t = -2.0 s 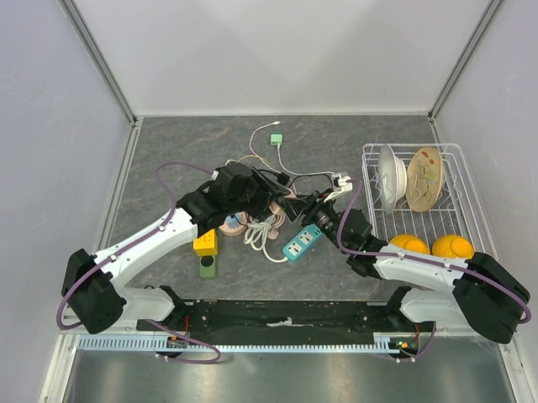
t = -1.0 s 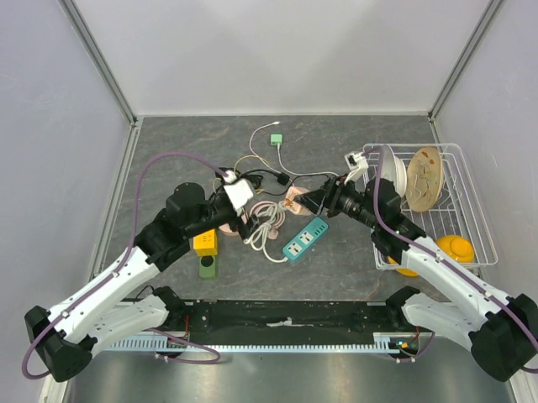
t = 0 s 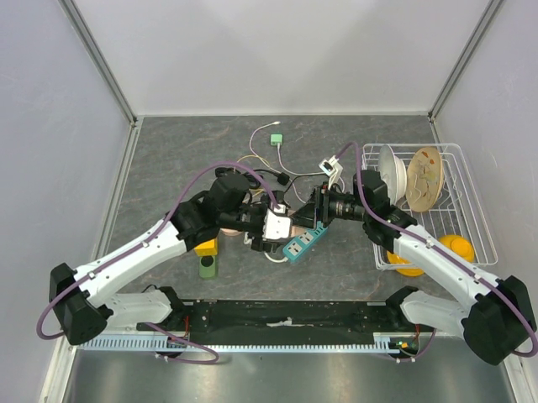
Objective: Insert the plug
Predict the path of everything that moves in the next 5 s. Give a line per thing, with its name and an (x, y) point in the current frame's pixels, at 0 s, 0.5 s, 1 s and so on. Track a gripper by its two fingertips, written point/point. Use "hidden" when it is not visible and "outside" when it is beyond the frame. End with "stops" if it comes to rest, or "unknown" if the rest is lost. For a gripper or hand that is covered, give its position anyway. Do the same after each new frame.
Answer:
pink cube adapter: (292, 224) hidden hidden hidden hidden (308, 234) (308, 234) (297, 227) (279, 213) (266, 202) (266, 203)
white coiled power cord: (264, 232) (264, 232) (264, 232) (264, 232) (264, 232) (264, 232) (264, 232) (264, 232) (264, 232) (264, 232) (270, 242)
robot's left gripper: (290, 209)/(286, 242) (290, 205)/(290, 231) (292, 207)/(290, 228) (299, 220)/(292, 239) (313, 227)/(304, 243) (313, 229)/(303, 243) (313, 227)/(303, 242) (312, 221)/(303, 236) (269, 198)/(269, 216) (263, 193)/(267, 212) (260, 193)/(265, 212)
robot's right gripper: (287, 220)/(295, 215) (284, 213)/(292, 209) (288, 211)/(298, 207) (329, 194)/(351, 195) (342, 196)/(367, 199) (349, 200)/(375, 203) (349, 201)/(376, 203) (344, 200)/(369, 202) (306, 223)/(332, 227) (296, 225)/(320, 235) (300, 227)/(310, 228)

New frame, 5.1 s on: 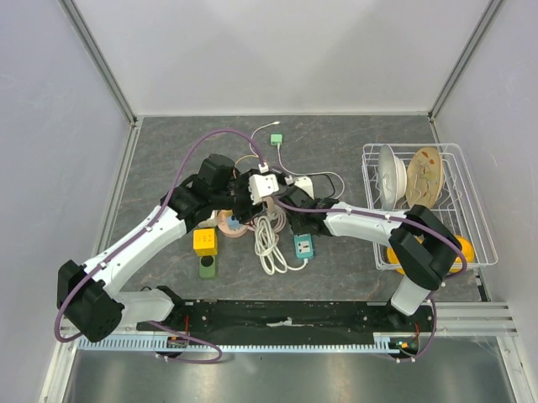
pink cube adapter: (266, 203) (287, 203) (304, 206) (302, 219) (305, 224) stops
robot's left gripper: (260, 194)/(266, 212) (269, 202)/(276, 218) (305, 193)/(311, 210) (295, 217)/(301, 232) (306, 213)/(310, 229) (307, 215)/(311, 230) stops
robot's right gripper: (296, 226)/(308, 224) (292, 225)/(315, 216) (340, 196)/(369, 196) (359, 192)/(390, 197) (371, 191)/(401, 198) (375, 192)/(405, 199) (374, 193)/(404, 200) (372, 194)/(402, 201) (370, 195)/(401, 201) (370, 198)/(400, 204) (367, 198)/(397, 204)

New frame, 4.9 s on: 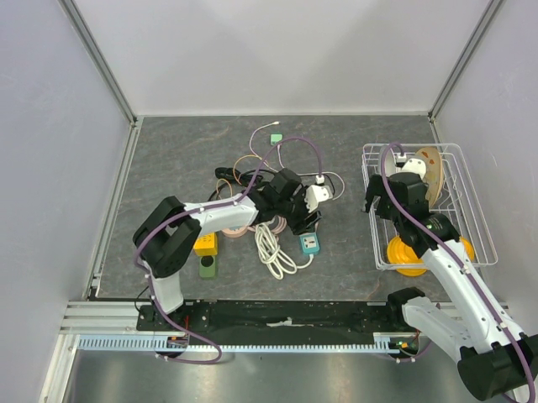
robot's left gripper: (308, 217)/(313, 232) (292, 224)/(302, 246) (248, 175)/(272, 188) (194, 180)/(225, 184) (189, 181)/(220, 185) stops
robot's right gripper: (368, 198)/(398, 204) (357, 197)/(386, 199) (322, 202)/(348, 200) (299, 215)/(325, 213) (294, 227)/(315, 224) (293, 229)/(310, 225) stops

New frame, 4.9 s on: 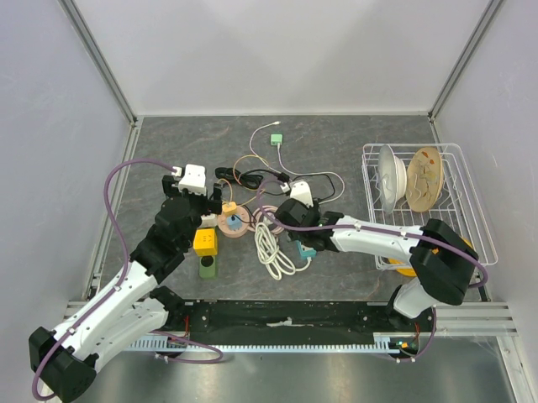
pink cube adapter: hidden hidden hidden hidden (302, 226) (307, 221) (311, 216) stops
teal power strip: (303, 234) (302, 236) (301, 237) (300, 237) (303, 235) (307, 231) (311, 224) stops
light green charger plug: (276, 139) (276, 139) (276, 139) (276, 139) (276, 139) (276, 139) (276, 139) (276, 140) (279, 142) (281, 143) (283, 163)
robot's left gripper: (186, 180)/(217, 185) (185, 180)/(216, 185) (185, 180)/(216, 185) (206, 190)/(235, 197) (252, 250)/(273, 258) (287, 245)/(306, 252) (260, 202)/(282, 208) (219, 210)/(244, 211) (215, 211)/(240, 212) (226, 204)/(247, 200) (250, 192)/(260, 185)
robot's right gripper: (294, 231)/(312, 226) (292, 233)/(310, 229) (293, 246)/(316, 239) (295, 223)/(324, 217) (316, 197)/(346, 195) (328, 180)/(356, 180) (293, 151)/(308, 149) (275, 156)/(283, 155) (281, 156)/(281, 156) (293, 141)/(293, 141) (297, 168)/(297, 168)

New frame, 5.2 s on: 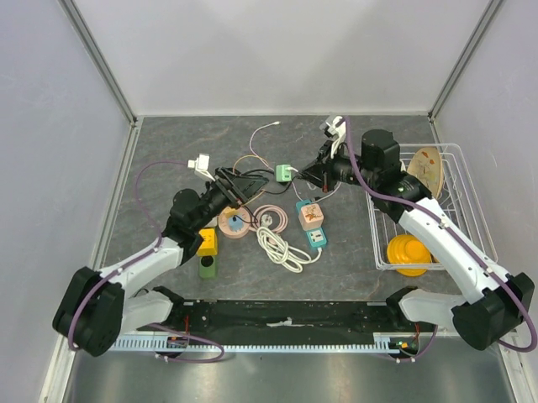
light green charger plug: (283, 173) (281, 175) (277, 175) (275, 175) (274, 175) (272, 172) (269, 172) (267, 171) (265, 171) (264, 172) (262, 176)
robot's left gripper: (260, 184)/(268, 179) (277, 171)/(280, 167) (277, 173)/(277, 169) (272, 171)/(272, 170) (272, 171)/(271, 169) (270, 167)/(270, 166) (266, 168)/(266, 166) (262, 166)/(262, 165) (264, 169)/(264, 167) (261, 170)/(261, 168) (257, 174)/(255, 170)
robot's right gripper: (298, 173)/(298, 173) (294, 174)/(294, 174) (295, 176)/(295, 176) (298, 177)/(298, 177) (294, 176)/(304, 171) (287, 177)/(296, 174) (287, 169)/(298, 165) (267, 180)/(276, 181) (269, 173)/(275, 175) (265, 171)/(268, 172) (264, 176)/(264, 176)

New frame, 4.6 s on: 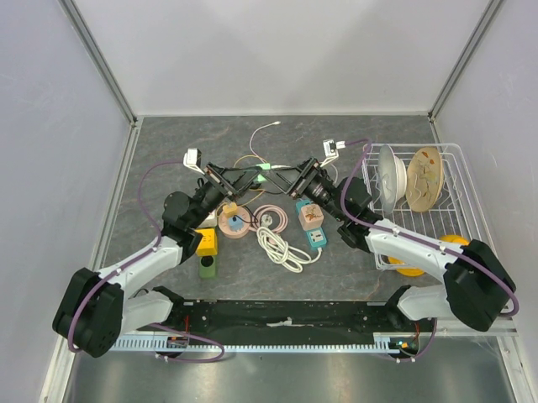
light green charger plug: (263, 172) (261, 178) (252, 184) hidden hidden hidden hidden hidden hidden hidden hidden
robot's left gripper: (261, 169)/(261, 167) (251, 177)/(250, 171) (208, 185)/(228, 180) (198, 212)/(223, 209) (197, 214)/(223, 211) (197, 214)/(222, 211) (196, 214)/(222, 211) (196, 214)/(221, 211) (196, 216)/(221, 212) (196, 218)/(221, 214) (196, 220)/(221, 216)
robot's right gripper: (263, 172)/(266, 173) (265, 178)/(267, 178) (254, 184)/(258, 182) (247, 215)/(252, 212) (244, 210)/(249, 207) (243, 210)/(248, 207) (243, 211)/(247, 208) stops

